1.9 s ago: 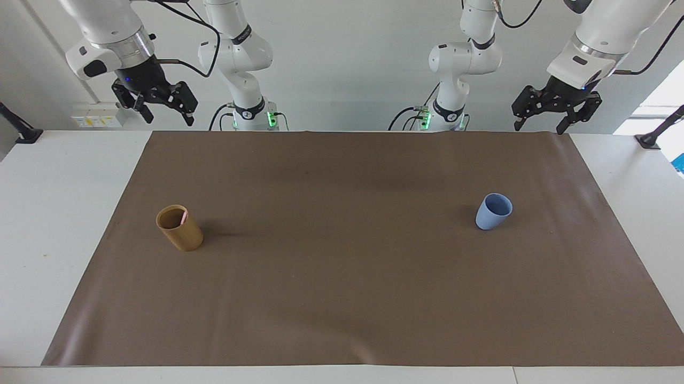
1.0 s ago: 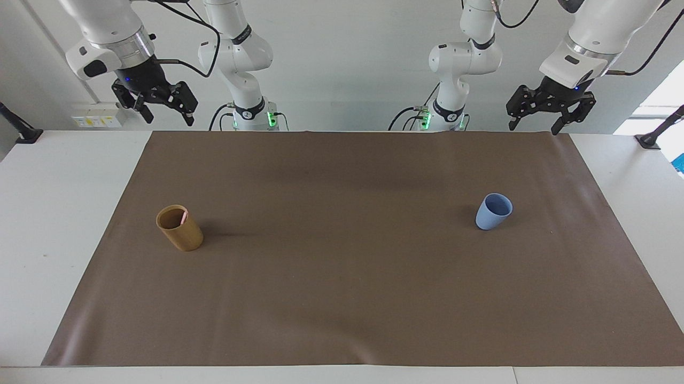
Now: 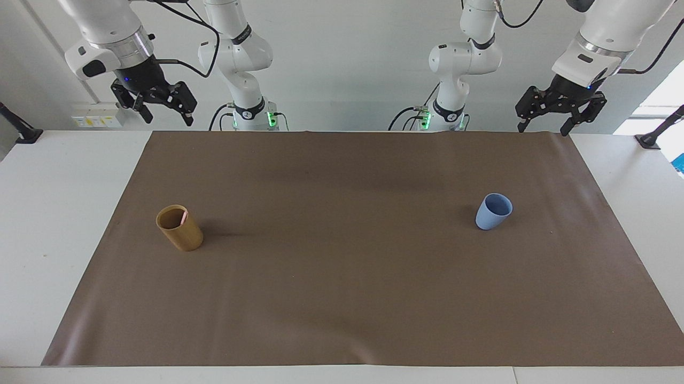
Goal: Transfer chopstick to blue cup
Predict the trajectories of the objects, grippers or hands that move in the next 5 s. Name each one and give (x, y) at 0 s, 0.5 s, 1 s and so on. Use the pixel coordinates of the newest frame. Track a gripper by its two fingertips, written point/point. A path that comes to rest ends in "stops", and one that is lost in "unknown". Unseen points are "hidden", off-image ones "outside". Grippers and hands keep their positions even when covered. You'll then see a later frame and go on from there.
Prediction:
blue cup: (494, 211) (494, 211) (494, 211) (494, 211) (494, 211) (494, 211) (494, 211) (493, 211) (482, 209) (448, 205) (395, 196)
robot's left gripper: (526, 130)/(566, 132) (527, 132)/(566, 135) (532, 133)/(571, 135) (536, 141)/(575, 142) (515, 179)/(549, 180) (498, 193)/(529, 195) (500, 204)/(525, 204) (506, 212)/(509, 212) (497, 206)/(499, 206) (433, 202)/(435, 202) (381, 189)/(382, 189)
robot's right gripper: (151, 120)/(189, 123) (150, 124)/(188, 127) (150, 124)/(188, 127) (150, 124)/(188, 126) (150, 124)/(188, 126) (150, 124)/(188, 126) (150, 124)/(188, 126) (150, 123)/(188, 126) (149, 124)/(187, 127) (149, 137)/(188, 136) (141, 171)/(180, 155)

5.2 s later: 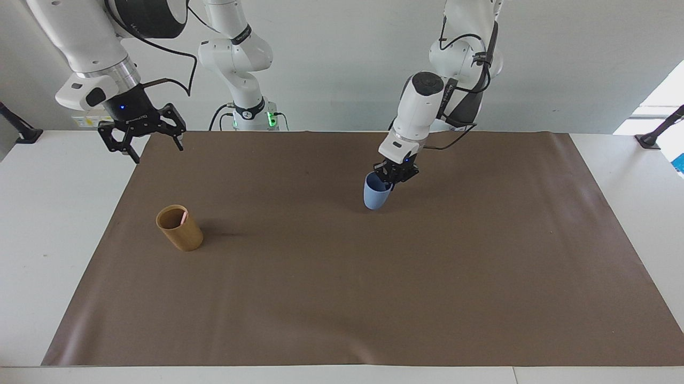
blue cup: (377, 191) (350, 190) stops
pink chopstick: (183, 221) (183, 221) (183, 221) (183, 221) (183, 221) (183, 221) (183, 221) (182, 218) (179, 207) (174, 198) (212, 182)
robot's left gripper: (372, 190)/(373, 190) (355, 190)/(366, 190) (355, 181)/(384, 183) (424, 170)/(457, 172) (491, 149)/(528, 152) (518, 140)/(558, 144) (512, 137)/(551, 141) stops
robot's right gripper: (143, 183)/(180, 164) (152, 215)/(181, 189) (161, 225)/(189, 199) (178, 236)/(204, 211) (173, 233)/(192, 215) (181, 232)/(195, 217) (188, 226)/(192, 223) (189, 224)/(191, 222) (179, 214)/(182, 211) (176, 200)/(179, 198) (201, 176)/(205, 174)

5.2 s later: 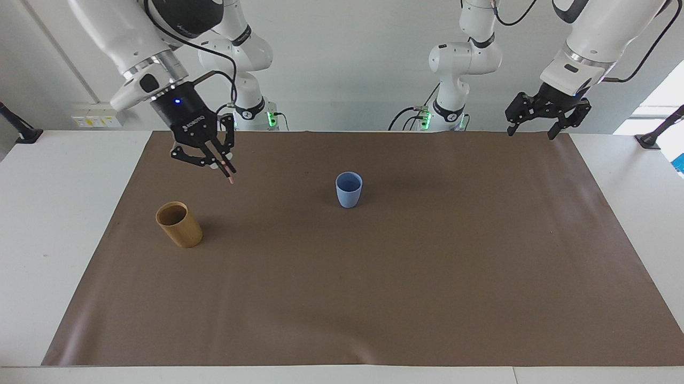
pink chopstick: (230, 176) (306, 172) (353, 173) (355, 181) (353, 183) (357, 188) (361, 186) stops
robot's right gripper: (228, 175)/(231, 173) (336, 175)/(339, 173) (368, 178)/(371, 176) (369, 187)/(372, 185) (366, 191)/(369, 189) (365, 198)/(376, 191) (342, 207)/(371, 189) (290, 216)/(325, 201) (230, 182)/(268, 174) (192, 151)/(230, 153) (153, 137)/(188, 144)

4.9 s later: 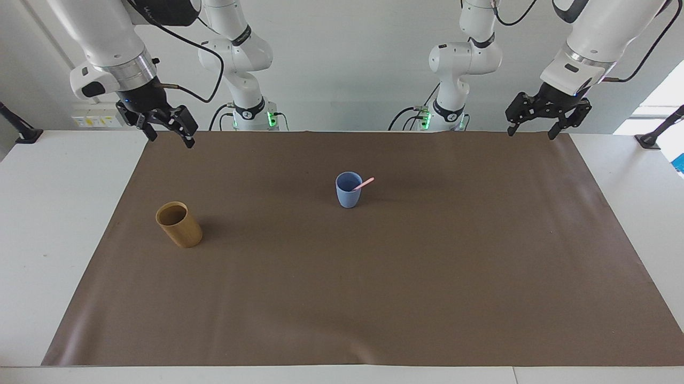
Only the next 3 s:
robot's right gripper: (155, 138)/(190, 145) (149, 135)/(186, 140) (152, 113)/(190, 116) stops

